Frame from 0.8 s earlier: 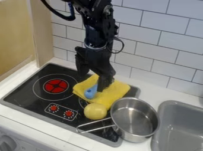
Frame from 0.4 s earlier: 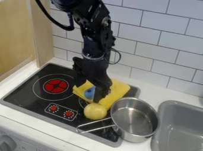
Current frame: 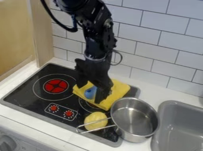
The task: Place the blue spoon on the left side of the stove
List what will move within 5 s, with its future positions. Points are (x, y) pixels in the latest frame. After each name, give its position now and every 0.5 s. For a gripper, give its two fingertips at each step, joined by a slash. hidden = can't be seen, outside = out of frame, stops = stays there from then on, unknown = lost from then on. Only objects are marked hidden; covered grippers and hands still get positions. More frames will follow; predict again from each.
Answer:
blue-handled spoon: (97, 88) (97, 88) (95, 87) (95, 87) (77, 86) (55, 84) (33, 82) (23, 82) (20, 84) (20, 86) (20, 87)
black robot gripper: (80, 87)/(97, 103) (81, 85)/(98, 101) (80, 90)/(92, 100) (79, 92)/(89, 100) (63, 93)/(73, 100) (42, 93)/(53, 99) (21, 93)/(33, 98) (10, 94)/(23, 100) (5, 96)/(19, 103) (3, 96)/(19, 104) (1, 96)/(22, 104)

